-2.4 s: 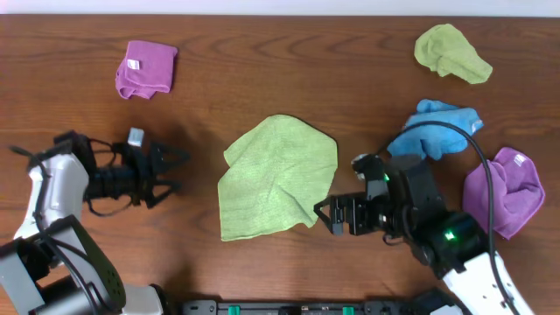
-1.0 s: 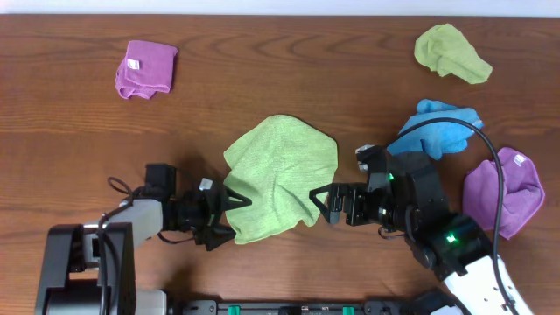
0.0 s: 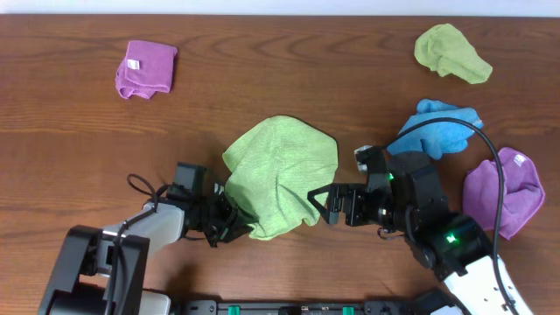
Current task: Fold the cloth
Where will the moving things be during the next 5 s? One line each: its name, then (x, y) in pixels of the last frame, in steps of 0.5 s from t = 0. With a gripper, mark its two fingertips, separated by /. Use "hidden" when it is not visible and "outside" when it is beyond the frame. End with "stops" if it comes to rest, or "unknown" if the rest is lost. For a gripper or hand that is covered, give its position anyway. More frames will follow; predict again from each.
green cloth: (281, 175) (283, 167) (267, 156) (238, 140) (223, 124) (215, 113) (213, 112) (212, 113) (218, 118) (237, 130) (256, 163)
robot's left gripper: (253, 226)/(257, 220) (249, 210)/(249, 210) (220, 149)/(221, 149) (197, 108)/(197, 107) (194, 93)/(195, 93) (190, 77)/(191, 76) (191, 78)/(191, 78) (191, 80)/(192, 80) (191, 82)/(192, 82) (207, 123)/(207, 122) (216, 188)/(216, 187)
robot's right gripper: (309, 195)/(342, 194) (313, 205)/(346, 207) (302, 214)/(330, 223) (268, 218)/(297, 224) (253, 195)/(276, 202) (248, 181)/(271, 189) (217, 167)/(239, 174) (227, 158)/(243, 164) (242, 159)/(242, 159) (280, 141)/(280, 141) (307, 178)/(313, 176)

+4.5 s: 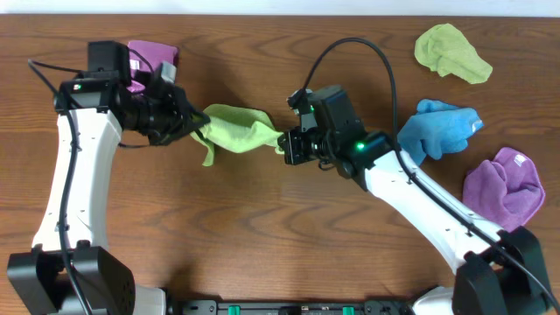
green cloth: (237, 130) (256, 163) (252, 171) (255, 186) (257, 186) (256, 186) (256, 186) (257, 186) (258, 186) (255, 184) (253, 179)
robot's left gripper: (207, 123)/(207, 122) (216, 188)/(216, 187) (199, 204)/(228, 196) (191, 215)/(222, 202) (206, 257)/(227, 230) (201, 246)/(224, 223) (196, 237)/(221, 218) (211, 238)/(229, 214) (223, 237)/(226, 234) (218, 229)/(219, 228) (213, 213)/(214, 212)
robot's right gripper: (280, 141)/(280, 141) (307, 178)/(313, 176) (297, 192)/(316, 188) (310, 206)/(330, 204) (310, 195)/(330, 193) (311, 193)/(331, 191) (311, 193)/(331, 190) (310, 191)/(330, 189) (309, 191)/(330, 188) (305, 202)/(327, 200) (297, 206)/(316, 206)

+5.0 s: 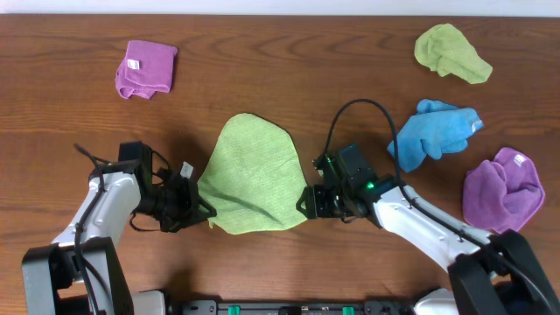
green cloth: (253, 179) (251, 179) (244, 100) (254, 99) (264, 99) (264, 136) (263, 166) (258, 172) (252, 155) (250, 143) (247, 140)
robot's left gripper: (213, 213)/(214, 212) (213, 213)/(214, 212) (201, 83)/(202, 83) (209, 44)/(209, 43) (220, 108)/(220, 108) (220, 168)/(221, 167) (221, 213)/(222, 213) (223, 224)/(224, 224) (210, 175)/(210, 174) (199, 145)/(200, 145) (199, 141)/(199, 141)
robot's right gripper: (297, 206)/(316, 206) (295, 208)/(295, 208) (300, 102)/(300, 102) (313, 46)/(313, 46) (322, 89)/(322, 89) (320, 140)/(320, 140) (317, 190)/(317, 190) (316, 192)/(316, 192) (309, 148)/(309, 148) (300, 130)/(300, 130) (297, 127)/(297, 127)

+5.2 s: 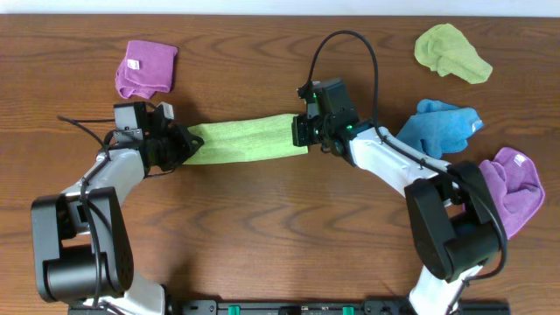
robot's left gripper: (199, 142)/(199, 141) (184, 146)/(194, 139) (175, 136)/(199, 120) (191, 142)/(207, 131) (192, 153)/(200, 147) (199, 149)/(207, 143) (204, 150)/(205, 149) (207, 147)/(208, 147) (202, 153)/(202, 152) (191, 152)/(192, 152) (177, 158)/(193, 150)
robot's right gripper: (295, 125)/(295, 125) (293, 125)/(314, 123) (289, 123)/(326, 122) (283, 121)/(318, 131) (282, 123)/(317, 134) stops

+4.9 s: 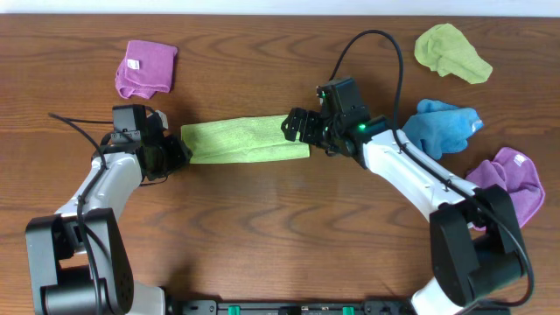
green cloth: (245, 140) (245, 140) (245, 140) (244, 140) (240, 138) (237, 132) (225, 133) (215, 137) (210, 141) (206, 143) (203, 144)
robot's left gripper: (182, 156)/(190, 152) (182, 138)/(182, 138) (199, 141)/(199, 141) (197, 144)/(198, 144) (197, 145)/(198, 144) (199, 145)/(199, 145) (199, 145)/(199, 145) (200, 145)/(200, 145) (195, 138)/(196, 138) (166, 132)/(166, 132) (146, 136)/(146, 135)
robot's right gripper: (283, 125)/(317, 135) (287, 127)/(321, 138) (289, 125)/(320, 137) (278, 124)/(305, 136) (281, 139)/(281, 139) (273, 125)/(273, 125) (240, 109)/(240, 109) (214, 128)/(214, 128) (208, 134)/(208, 134) (200, 138)/(200, 138) (191, 144)/(198, 142)

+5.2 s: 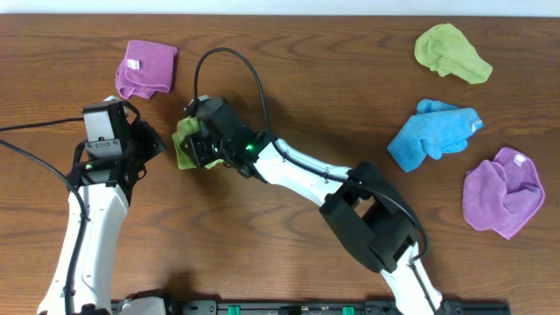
green cloth: (201, 144) (190, 149) (194, 149) (197, 148) (198, 148) (198, 148) (198, 148) (207, 142) (200, 121) (172, 65) (151, 46)
robot's left gripper: (146, 136)/(146, 135) (132, 141)/(134, 139) (130, 146)/(135, 142) (138, 180)/(167, 154) (160, 191)/(182, 164) (172, 185)/(188, 157) (175, 176)/(189, 147) (192, 156)/(201, 141) (199, 146)/(200, 145) (163, 61)/(163, 60) (139, 42)/(139, 41)
robot's right gripper: (180, 146)/(194, 140) (169, 151)/(190, 142) (184, 133)/(207, 128) (238, 123)/(277, 122) (293, 144)/(333, 140) (324, 159)/(364, 155) (327, 166)/(366, 163) stops

